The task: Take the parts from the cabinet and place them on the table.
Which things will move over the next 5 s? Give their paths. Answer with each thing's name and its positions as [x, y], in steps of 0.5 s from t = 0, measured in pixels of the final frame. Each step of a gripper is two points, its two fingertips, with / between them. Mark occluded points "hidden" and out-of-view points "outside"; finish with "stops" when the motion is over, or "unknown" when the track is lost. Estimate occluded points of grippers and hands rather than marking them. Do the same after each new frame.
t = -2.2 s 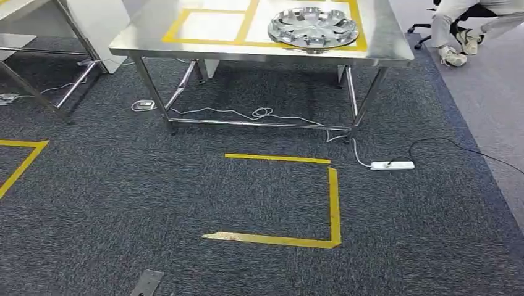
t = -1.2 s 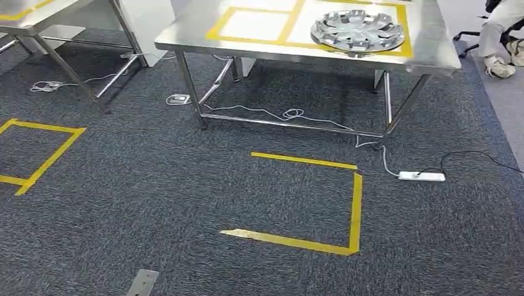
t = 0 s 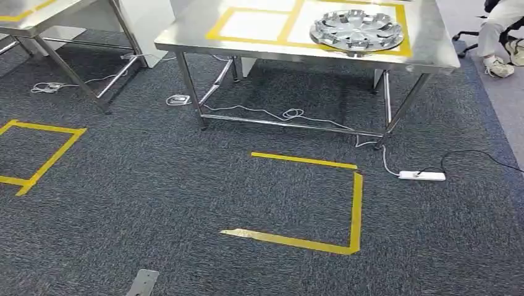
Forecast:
left gripper: [149, 271]/[150, 285] [149, 272]/[150, 285] [150, 272]/[151, 285] [149, 274]/[150, 287] [149, 276]/[149, 289] [151, 277]/[150, 290] [152, 278]/[152, 291] stops

